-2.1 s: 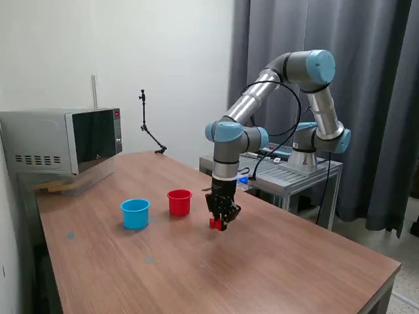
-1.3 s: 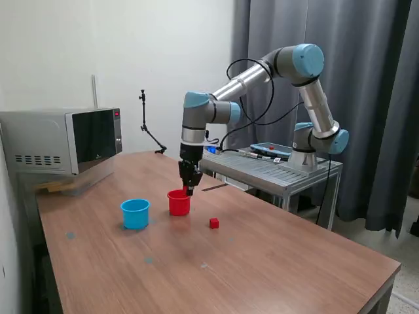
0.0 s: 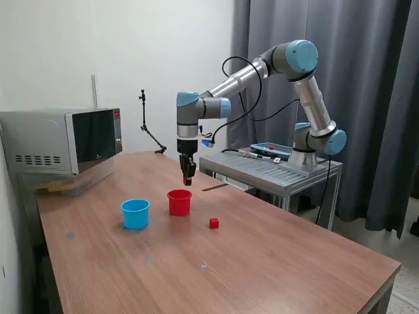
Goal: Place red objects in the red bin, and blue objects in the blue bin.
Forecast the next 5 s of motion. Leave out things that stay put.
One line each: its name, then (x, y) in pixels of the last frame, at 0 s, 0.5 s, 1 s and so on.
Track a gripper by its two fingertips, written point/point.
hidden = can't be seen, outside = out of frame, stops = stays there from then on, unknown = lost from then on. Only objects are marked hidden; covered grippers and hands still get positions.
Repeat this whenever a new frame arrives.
small red cube: (187, 181) (186, 184) (185, 186) (182, 186) (179, 186) hidden hidden hidden hidden hidden hidden
gripper: (187, 184)/(187, 184) (187, 189)/(187, 189) (185, 189)/(185, 189) (181, 189)/(181, 189) (179, 190)/(179, 190) (177, 183)/(182, 192) (182, 175)/(187, 184) (202, 164)/(212, 171) (217, 165)/(232, 172) (218, 169)/(233, 176) (220, 171)/(228, 179)

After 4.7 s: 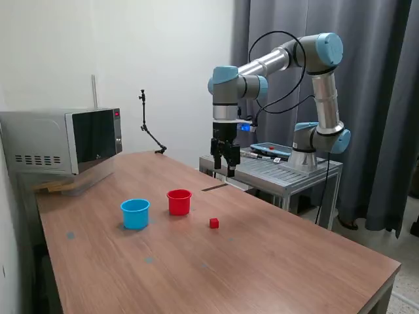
gripper: (219, 170)/(231, 177) (222, 174)/(229, 182) (221, 181)/(228, 189) (218, 184)/(225, 192) (216, 191)/(221, 200) (215, 198)/(220, 208) (215, 200)/(221, 210) (214, 205)/(220, 216) (212, 213)/(218, 224) (210, 214)/(216, 226) (210, 217)/(217, 227)

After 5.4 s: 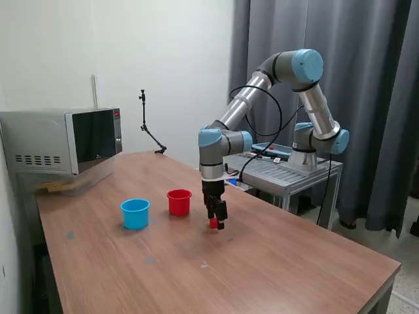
small red cube: (214, 223) (215, 224) (214, 223) (208, 211) (201, 198) (193, 189) (187, 185) (184, 184) (183, 185) (181, 187) (179, 188)
gripper: (212, 219)/(221, 229) (216, 227)/(216, 227) (215, 226)/(215, 226) (210, 214)/(210, 214) (201, 201)/(201, 201) (193, 192)/(193, 192) (187, 188)/(187, 188) (185, 187)/(185, 187) (183, 188)/(183, 188) (178, 188)/(178, 188) (178, 189)/(178, 189)

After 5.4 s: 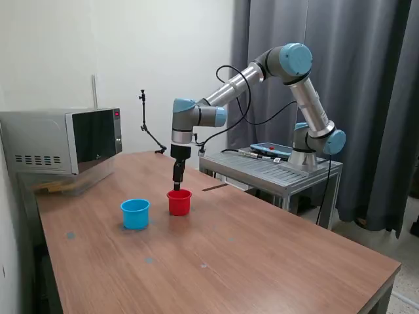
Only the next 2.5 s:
gripper: (180, 182)/(177, 190) (184, 182)/(183, 190) (193, 170)/(203, 172) (213, 143)/(228, 142) (232, 124)/(250, 123) (246, 100)/(265, 100)

